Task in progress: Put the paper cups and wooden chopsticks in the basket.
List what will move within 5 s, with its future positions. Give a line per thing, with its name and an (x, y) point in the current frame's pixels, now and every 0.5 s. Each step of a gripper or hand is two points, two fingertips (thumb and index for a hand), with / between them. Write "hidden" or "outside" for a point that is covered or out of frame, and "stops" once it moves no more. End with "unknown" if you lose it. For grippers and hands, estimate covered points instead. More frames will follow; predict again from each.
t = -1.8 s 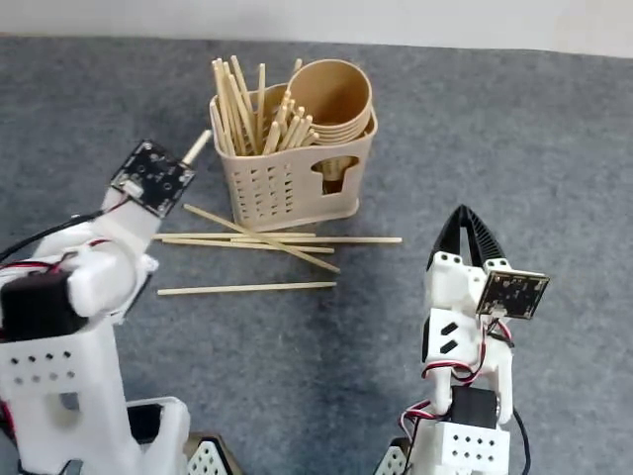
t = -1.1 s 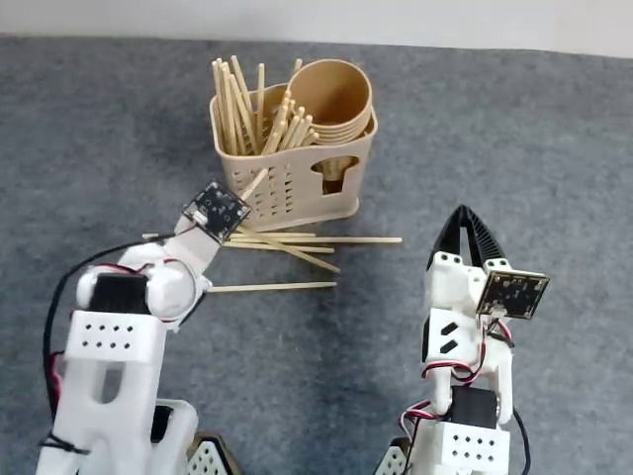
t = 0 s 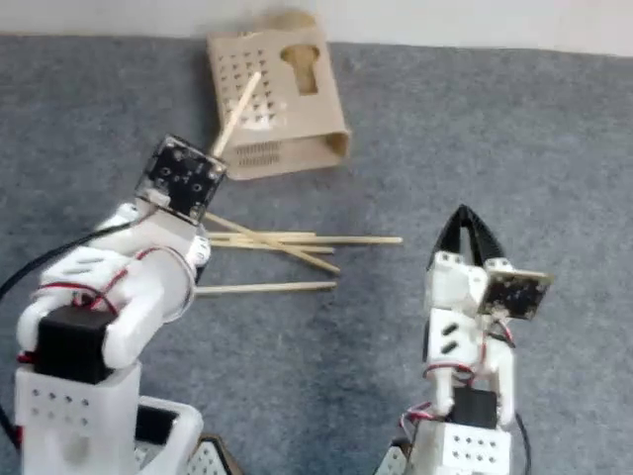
stack of brown paper cups: (296, 51) (300, 53) (300, 53) (300, 53) (300, 53) (300, 53) (300, 53) (300, 53) (300, 53) (301, 55) (307, 62)
wooden chopstick: (216, 153) (214, 154) (129, 151) (99, 179) (89, 192) (90, 193) (90, 193) (90, 193) (91, 194) stops
left gripper: (190, 197)/(198, 201) (189, 200)/(197, 203) (122, 222)/(132, 222) (108, 239)/(117, 237) (103, 247)/(113, 244) (104, 247)/(114, 244) stops
right gripper: (460, 206)/(465, 206) (460, 206)/(465, 206) (460, 206)/(465, 206) (400, 203)/(406, 203) (352, 169)/(357, 169) (309, 123)/(320, 119) (324, 121)/(344, 114) (335, 117)/(362, 110) (325, 128)/(352, 120) (301, 114)/(327, 104) (306, 120)/(333, 111)

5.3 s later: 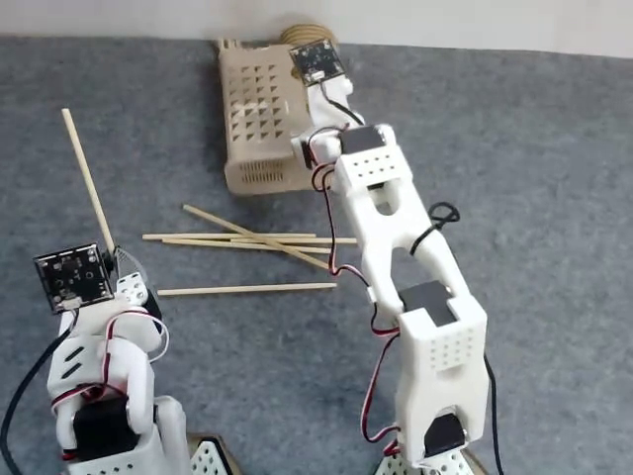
beige plastic basket: (284, 118) (290, 123) (291, 123) (291, 125) (291, 145) (292, 127) (292, 120) (292, 120) (292, 119) (289, 113) (288, 114)
stack of brown paper cups: (311, 66) (320, 70) (322, 69) (321, 71) (328, 97) (326, 76) (323, 70) (322, 70) (322, 70) (322, 65) (321, 64)
wooden chopstick: (261, 238) (261, 238) (261, 238) (261, 238) (261, 238) (258, 248) (256, 255) stops
right gripper: (309, 124)/(336, 116) (312, 137)/(336, 127) (310, 146)/(332, 134) (310, 149)/(331, 138) (296, 185)/(315, 173) (293, 223)/(309, 212) (297, 240)/(315, 229) (296, 223)/(316, 210) (282, 184)/(307, 168) (271, 158)/(303, 138) (276, 152)/(309, 132)

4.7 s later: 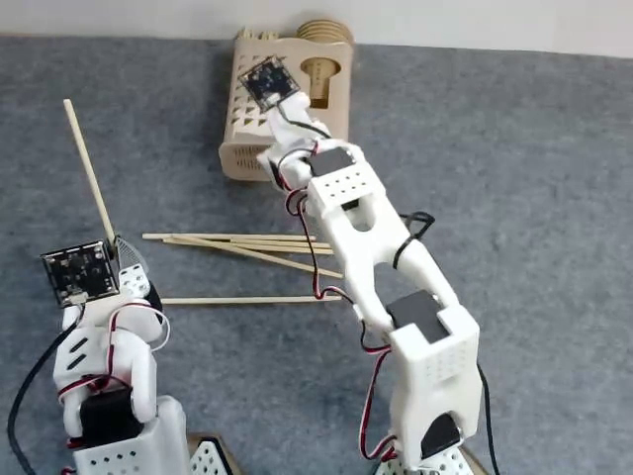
beige plastic basket: (288, 110) (289, 116) (290, 123) (292, 142) (294, 163) (295, 178) (294, 175) stops
stack of brown paper cups: (321, 61) (321, 66) (321, 71) (322, 87) (327, 106) (331, 120) (328, 117) stops
bundle of wooden chopsticks: (255, 93) (256, 99) (257, 105) (257, 123) (260, 133) (262, 142) (261, 147) (260, 152) (261, 142) stops
wooden chopstick: (229, 237) (229, 237) (229, 237) (229, 237) (239, 252) (246, 264) stops
wooden chopstick: (248, 246) (248, 246) (248, 246) (248, 246) (251, 260) (253, 271) (253, 274) stops
wooden chopstick: (316, 245) (316, 245) (316, 245) (316, 245) (316, 255) (316, 262) stops
wooden chopstick: (256, 256) (256, 256) (256, 256) (256, 256) (246, 261) (237, 266) (233, 276) (228, 286) stops
right gripper: (269, 153)/(304, 133) (280, 151)/(312, 132) (292, 148)/(320, 131) (296, 159)/(320, 143) (298, 201)/(320, 185) (300, 240)/(320, 223) (299, 264)/(316, 250) (299, 289)/(312, 277) (299, 294)/(312, 282) (315, 263)/(339, 247) (319, 181)/(348, 170)

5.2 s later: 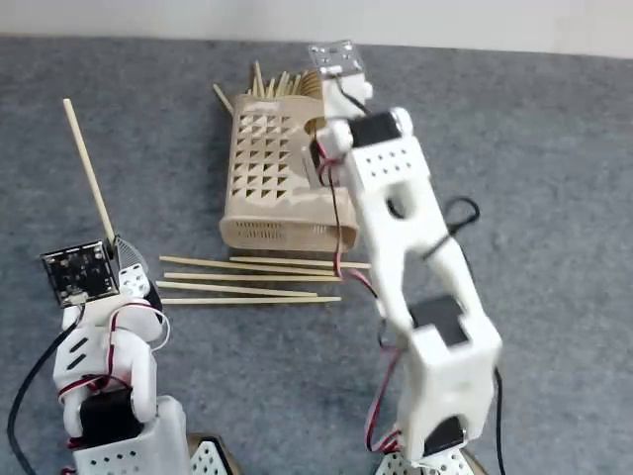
beige plastic basket: (292, 172) (292, 172) (292, 172) (292, 171) (291, 169) (292, 168) (290, 172) (292, 180) (304, 179) (319, 170) (340, 159)
stack of brown paper cups: (327, 114) (327, 114) (327, 113) (322, 110) (314, 105) (313, 103) (308, 103) (302, 105) (299, 103) (299, 96) (288, 93)
bundle of wooden chopsticks: (261, 140) (261, 140) (261, 140) (259, 141) (257, 142) (257, 143) (254, 151) (253, 158) (259, 158) (268, 155) (275, 156)
wooden chopstick: (316, 263) (316, 263) (316, 263) (316, 263) (316, 263) (316, 263) (316, 263) (316, 263) (317, 262) (317, 261) (318, 250)
right gripper: (318, 143)/(349, 136) (322, 138)/(358, 132) (327, 146)/(361, 140) (328, 146)/(359, 140) (327, 141)/(356, 135) (326, 139)/(355, 134) (324, 136)/(352, 131) (324, 139)/(350, 130) (331, 137)/(356, 126) (342, 129)/(367, 117) (340, 120)/(364, 109)

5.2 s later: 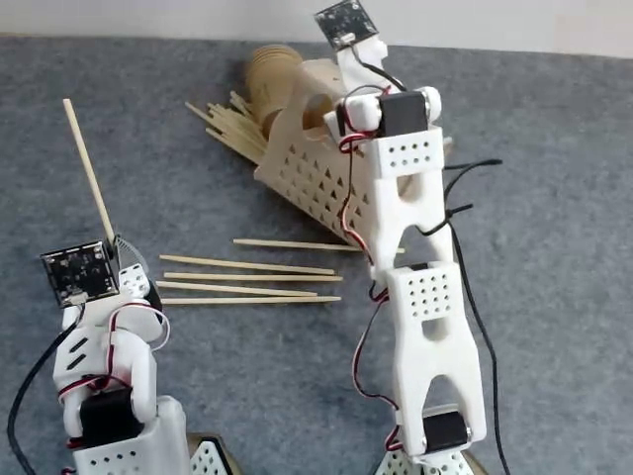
beige plastic basket: (348, 154) (343, 167) (337, 179) (336, 184) stops
stack of brown paper cups: (283, 92) (289, 95) (294, 97) (312, 96) (319, 95) stops
wooden chopstick: (95, 189) (95, 189) (95, 189) (95, 189) (95, 189) (164, 213) (237, 265) (267, 306) (278, 324) stops
wooden chopstick: (318, 245) (314, 260) (309, 274) (307, 280) stops
left gripper: (106, 238)/(116, 236) (106, 238)/(116, 236) (106, 238)/(116, 236) (106, 238)/(116, 236) (106, 238)/(116, 236) (156, 252)/(166, 253) (218, 281)/(226, 288) (221, 282)/(237, 296) (187, 245)/(213, 258) (162, 187)/(191, 191) (178, 126)/(206, 133)
right gripper: (337, 117)/(362, 105) (342, 124)/(367, 112) (347, 131)/(373, 119) (349, 131)/(378, 118) (354, 118)/(388, 104) (366, 139)/(403, 124) (377, 205)/(413, 189) (383, 240)/(418, 230) (385, 243)/(419, 236) stops

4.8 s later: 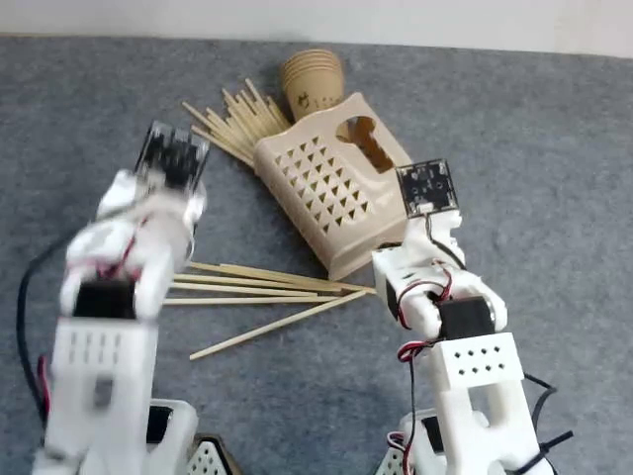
left gripper: (166, 156)/(195, 161) (189, 107)/(217, 116) (202, 99)/(230, 109) (184, 101)/(214, 105) (199, 109)/(227, 120) (219, 124)/(247, 138) (222, 122)/(250, 135) (225, 121)/(253, 135) (235, 113)/(263, 129) (241, 100)/(270, 117) (237, 90)/(268, 105)
right gripper: (383, 243)/(417, 237) (388, 238)/(423, 233) (389, 237)/(423, 233) (389, 237)/(423, 233) (388, 236)/(423, 231) (388, 230)/(424, 225) (394, 215)/(432, 211) (397, 204)/(435, 200) (403, 226)/(439, 220) (416, 237)/(451, 229) (427, 224)/(465, 217)
hand on the left: outside outside outside (158, 453)/(147, 429) (183, 473)/(193, 465) outside outside outside outside outside outside

